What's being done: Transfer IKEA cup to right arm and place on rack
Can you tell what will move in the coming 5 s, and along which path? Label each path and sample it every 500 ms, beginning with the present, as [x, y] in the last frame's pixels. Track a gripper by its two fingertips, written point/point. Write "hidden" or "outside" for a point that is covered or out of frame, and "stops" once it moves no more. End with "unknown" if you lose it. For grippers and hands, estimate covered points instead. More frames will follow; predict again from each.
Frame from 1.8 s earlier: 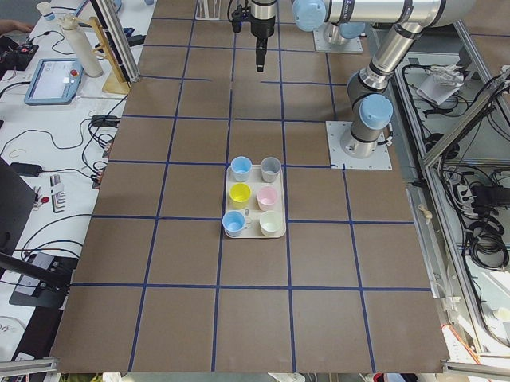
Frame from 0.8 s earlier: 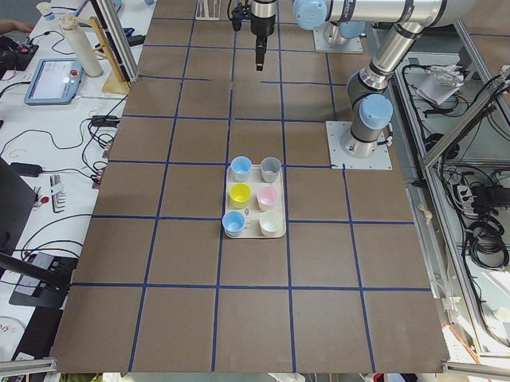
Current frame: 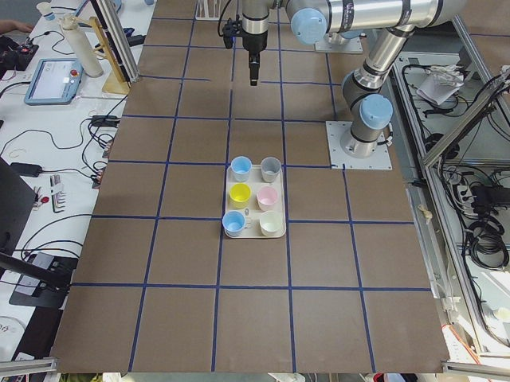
light blue cup: [241, 169] [241, 169] [241, 169] [241, 169] [241, 169] [241, 169] [241, 169] [240, 168] [238, 156] [236, 120] [234, 82]
robot's left gripper: [254, 86]/[254, 69] [248, 112]/[251, 93] [238, 138]/[245, 118] [234, 160]/[243, 141] [234, 171]/[242, 154] [233, 175]/[241, 159] [233, 178]/[240, 163] [235, 176]/[239, 169] [234, 172]/[234, 171] [226, 148]/[226, 147] [234, 91]/[234, 90]

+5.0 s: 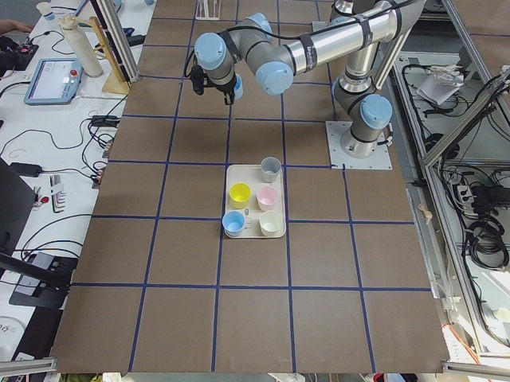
light blue cup: [233, 86] [237, 44] [241, 5] [242, 3] hidden hidden hidden hidden hidden hidden hidden
robot's left gripper: [232, 96]/[232, 96] [242, 42]/[242, 41] [248, 12]/[248, 11] [247, 9]/[247, 9] outside outside outside stops

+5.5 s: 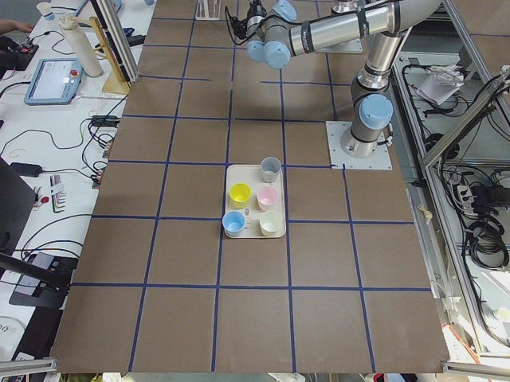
robot's left gripper: outside outside [258, 8]/outside [259, 26]/[250, 5] [252, 73]/[250, 52] [244, 88]/[244, 71] [252, 75]/[252, 59] [257, 73]/[258, 56] stops

